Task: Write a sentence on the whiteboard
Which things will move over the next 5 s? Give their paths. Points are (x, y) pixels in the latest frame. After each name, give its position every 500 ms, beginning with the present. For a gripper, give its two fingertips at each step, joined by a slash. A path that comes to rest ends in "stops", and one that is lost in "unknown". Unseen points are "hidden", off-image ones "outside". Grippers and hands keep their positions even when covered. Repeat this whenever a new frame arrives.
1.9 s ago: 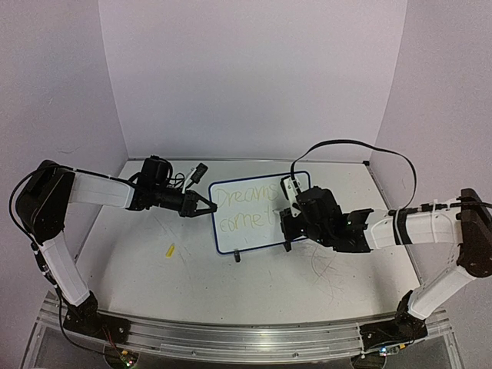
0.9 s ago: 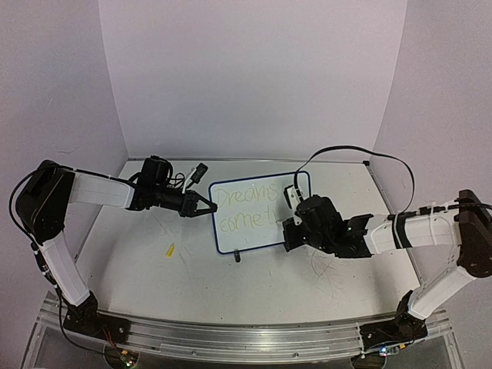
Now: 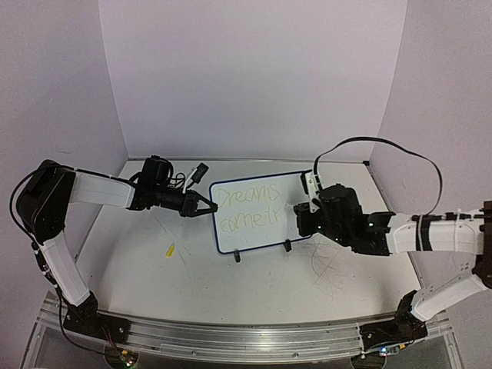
white marker pen: (303, 209) (299, 217) (298, 213) (298, 213) (298, 216) (301, 222) (303, 216) (304, 211) (306, 221) (308, 214) (308, 215)
right gripper: (294, 205)/(293, 209) (290, 214)/(289, 217) (289, 210)/(288, 213) (289, 209)/(288, 213) (289, 213)/(288, 216) (292, 219)/(292, 222) (294, 212)/(294, 215) (295, 207)/(294, 210) (297, 217)/(297, 221) (300, 211)/(299, 215) (299, 211)/(298, 215)

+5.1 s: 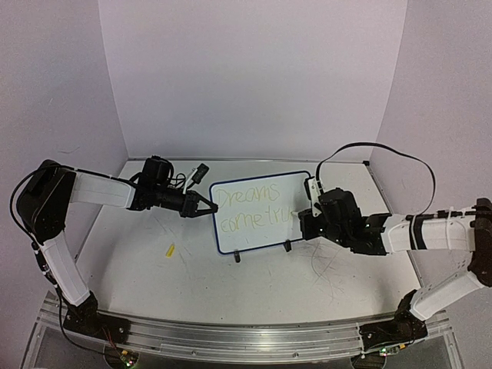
white marker pen: (307, 216) (313, 215) (313, 213) (309, 210) (308, 215) (313, 221) (319, 220) (319, 222) (327, 214) (345, 194) (342, 196)
left gripper: (218, 206)/(218, 211) (218, 206)/(218, 211) (218, 206)/(218, 211) (218, 206)/(218, 211) (218, 206)/(218, 211) (218, 206)/(218, 211) (218, 206)/(218, 211) (218, 206)/(218, 211) (218, 207)/(218, 212) (215, 203)/(214, 209) (199, 192)/(198, 198)
right gripper: (298, 212)/(298, 216) (305, 211)/(304, 215) (305, 209)/(305, 212) (300, 206)/(300, 210) (299, 212)/(299, 216) (304, 217)/(303, 221) (310, 216)/(309, 220) (310, 219)/(309, 223) (320, 210)/(319, 214) (339, 189)/(338, 193) (336, 192)/(335, 195)

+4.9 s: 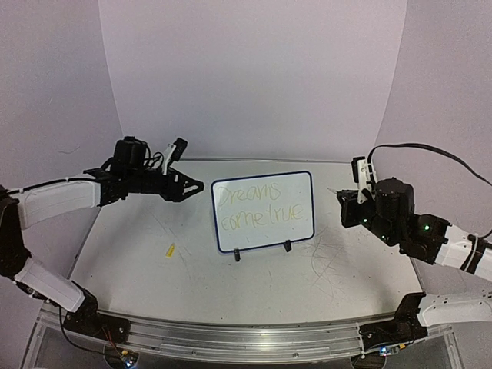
white marker pen: (344, 196) (333, 197) (332, 197) (321, 197) (277, 194) (250, 196) (250, 201) (250, 202) (249, 203) stops
yellow marker cap: (170, 251) (170, 251) (170, 251) (171, 224) (201, 208) (220, 204) hidden hidden hidden hidden hidden
left gripper: (204, 184)/(203, 189) (179, 227)/(177, 231) (177, 246)/(168, 251) (171, 222)/(168, 230) (199, 209)/(199, 214) (216, 205)/(219, 209) (216, 210)/(219, 214) (216, 212)/(219, 216) (217, 213)/(220, 217) stops
right gripper: (338, 191)/(337, 195) (327, 192)/(326, 196) (326, 192)/(324, 196) (316, 194)/(315, 198) (272, 191)/(272, 196) (245, 194)/(245, 199) (247, 199)/(248, 203) (248, 200)/(248, 204) (247, 200)/(248, 205) stops

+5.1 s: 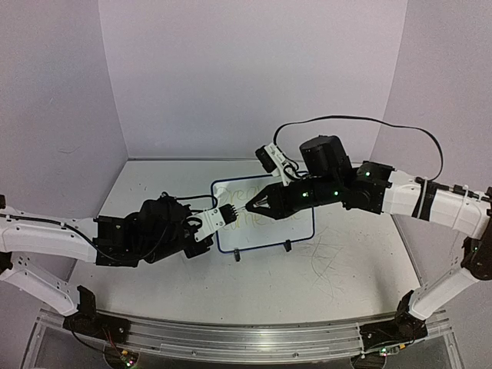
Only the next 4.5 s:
white marker pen: (248, 207) (244, 212) (236, 221) (233, 224) (206, 194) (163, 188) (155, 219) (154, 232) stops
yellow marker cap: hidden hidden hidden hidden (181, 198) hidden hidden hidden (151, 244) (151, 244)
left gripper: (219, 215)/(221, 219) (221, 218)/(223, 221) (218, 227)/(221, 231) (218, 231)/(220, 234) (194, 213)/(198, 215) (158, 204)/(165, 204) (149, 232)/(156, 232) (147, 246)/(156, 247) (153, 171)/(159, 176) (112, 76)/(118, 82)
right gripper: (245, 204)/(246, 209) (242, 210)/(244, 214) (234, 218)/(237, 224) (231, 221)/(234, 228) (300, 154)/(300, 161) (316, 139)/(313, 145) (313, 145)/(310, 150) (316, 144)/(313, 150) (325, 140)/(322, 146) (370, 128)/(367, 134)

